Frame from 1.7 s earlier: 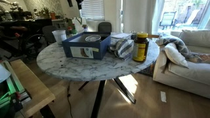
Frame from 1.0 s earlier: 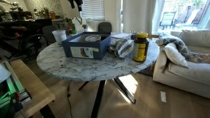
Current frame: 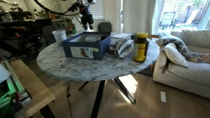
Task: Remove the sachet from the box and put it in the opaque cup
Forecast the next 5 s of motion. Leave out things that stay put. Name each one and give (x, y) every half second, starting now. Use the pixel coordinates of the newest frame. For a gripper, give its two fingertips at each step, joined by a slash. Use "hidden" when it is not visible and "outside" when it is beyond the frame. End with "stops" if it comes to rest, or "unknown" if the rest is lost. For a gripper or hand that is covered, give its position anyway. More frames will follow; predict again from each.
gripper: (92, 30)/(87, 30) (86, 37)/(82, 36) (88, 42)/(86, 39) (87, 44)/(86, 43) (86, 45)/(86, 45) (87, 46)/(86, 43) (87, 46)/(87, 44) (88, 47)/(87, 44) (89, 47)/(89, 45) (89, 46)/(89, 45) (87, 39)/(87, 39)

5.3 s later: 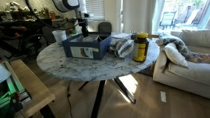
silvery plastic sachet: hidden hidden hidden hidden hidden (86, 35) (79, 22) (62, 15) (54, 20) (52, 20) (51, 21)
gripper: (87, 41)/(86, 41) (92, 44)/(90, 42) (92, 45)/(90, 44) (92, 46)/(90, 45) (91, 43)/(90, 43) (87, 32)/(85, 32) (78, 14)/(77, 14) (60, 8)/(57, 8) (52, 17)/(49, 16) (50, 23)/(47, 22) (50, 19)/(47, 18)

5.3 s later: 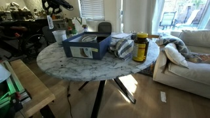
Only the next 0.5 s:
silvery plastic sachet: (50, 22) (55, 25)
gripper: (50, 17)/(48, 15) (55, 19)/(52, 18)

